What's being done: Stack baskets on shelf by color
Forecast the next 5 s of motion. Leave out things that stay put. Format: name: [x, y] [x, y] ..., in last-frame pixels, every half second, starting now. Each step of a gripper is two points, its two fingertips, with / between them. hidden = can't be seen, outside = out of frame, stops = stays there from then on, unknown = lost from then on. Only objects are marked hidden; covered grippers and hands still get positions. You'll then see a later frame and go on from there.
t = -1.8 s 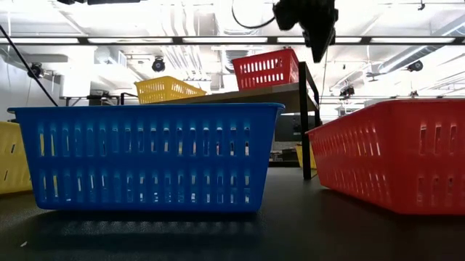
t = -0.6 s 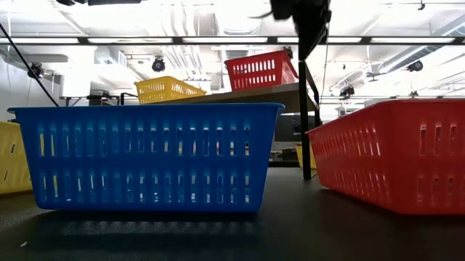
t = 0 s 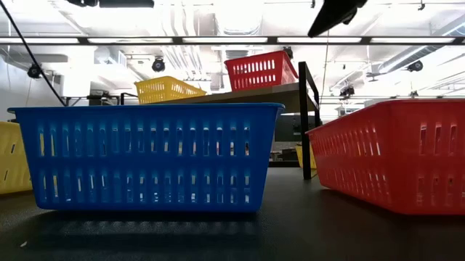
blue plastic basket: hidden hidden hidden hidden hidden hidden hidden [48, 115] [86, 30] [177, 1] [194, 33]
left gripper: [154, 5]/[153, 1] [159, 12]/[158, 7] [88, 57]/[89, 54] [19, 107]/[28, 106] [15, 128]/[30, 127] [9, 142]/[25, 140] [8, 139]/[15, 138] [13, 101]/[19, 100] [47, 0]/[52, 0] outside outside
right gripper: [308, 36]/[312, 38] [301, 15]/[303, 20] [311, 16]/[313, 21] [311, 18]/[314, 22] [313, 21]/[316, 26] [315, 22]/[317, 28] [315, 23]/[317, 28] [315, 23]/[317, 28] stops

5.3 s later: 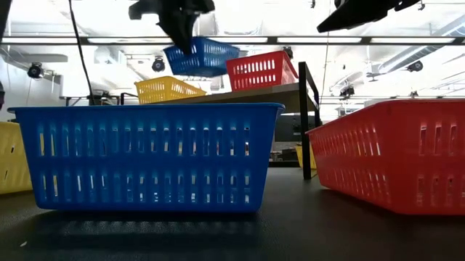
blue plastic basket: [202, 57] [207, 66] [207, 75] [207, 78] [207, 81] stops
left gripper: [187, 55]/[190, 53] [195, 62]/[199, 60] [198, 74]/[202, 72] [198, 75]/[203, 72] [198, 76]/[204, 72] [199, 59]/[206, 55] [196, 20]/[200, 17] outside outside outside [165, 3]/[167, 1]
right gripper: [317, 28]/[320, 33] [318, 29]/[320, 33] [318, 29]/[320, 33] [318, 30]/[321, 35] [319, 31]/[321, 36] [319, 32]/[322, 36] [319, 32]/[322, 36] [319, 33]/[322, 37] [328, 48]/[334, 54] [343, 82]/[348, 85] [354, 113]/[359, 113]

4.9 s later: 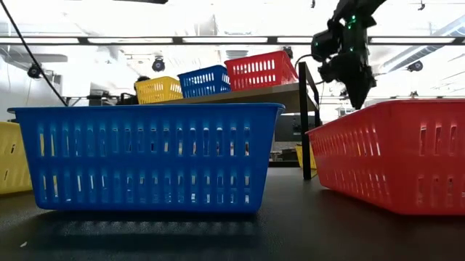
yellow plastic basket: [318, 157] [318, 157] [318, 157] [321, 144] [326, 111] [332, 79] [312, 47] [265, 26] [243, 26] [241, 31] [235, 30]
left gripper: [166, 4]/[168, 1] [161, 3]/[162, 0] [156, 2]/[158, 0] [156, 3]/[158, 0] outside outside outside outside [219, 0]/[221, 0] [235, 9]/[235, 4] [233, 17]/[233, 10]
right gripper: [356, 109]/[360, 109] [348, 128]/[355, 128] [340, 145]/[350, 146] [335, 139]/[341, 140] [337, 107]/[342, 107] [340, 75]/[344, 73] [321, 42]/[324, 40] [275, 18]/[279, 16] [254, 18]/[258, 16] [250, 20]/[254, 18] [243, 20]/[246, 20]

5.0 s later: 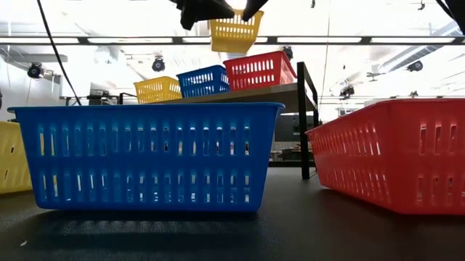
yellow plastic basket: [235, 30] [237, 25] [229, 23] [201, 17] [190, 28] [183, 43] [176, 59] [172, 66] [169, 71] [168, 78] [167, 86]
left gripper: [233, 17]/[233, 10] [233, 18]/[234, 13] [224, 18]/[225, 13] [189, 12]/[190, 7] [175, 21]/[176, 17] [167, 35]/[169, 31] [159, 49]/[161, 45] [156, 55]/[158, 52] [153, 60]/[155, 56] [152, 58]/[156, 55] [152, 55]/[158, 53]
right gripper: [243, 20]/[246, 20] [240, 17]/[244, 18] outside outside outside outside [320, 0]/[325, 0] stops

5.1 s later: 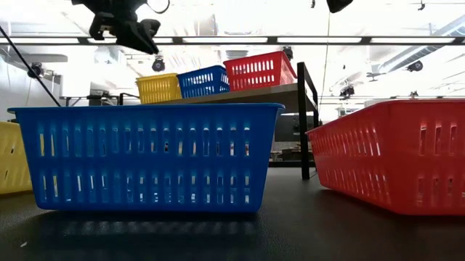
left gripper: [152, 54]/[158, 52] [163, 60]/[169, 59] [168, 66]/[174, 65] [167, 72]/[172, 70] [165, 76]/[170, 73] [162, 49]/[166, 46] outside outside outside outside outside
right gripper: [318, 0]/[324, 0] [318, 0]/[324, 0] [318, 0]/[324, 0] [318, 0]/[324, 0] [317, 0]/[323, 0] [304, 0]/[310, 0] [292, 1]/[296, 0] [294, 0]/[297, 0] outside outside [148, 73]/[122, 52]

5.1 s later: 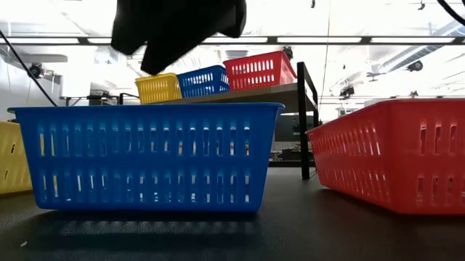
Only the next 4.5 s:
blue plastic basket: [147, 157] [147, 117] [147, 78] [147, 54] hidden [224, 0] [212, 33] [212, 50] [213, 58] [212, 65]
right gripper: [148, 73]/[122, 52] [160, 54]/[142, 38] [172, 35]/[162, 24] [179, 23]/[174, 16] outside [243, 0]/[241, 0] [236, 36]/[234, 34] [237, 55]/[234, 52] [241, 63]/[238, 60] [241, 69]/[236, 66]

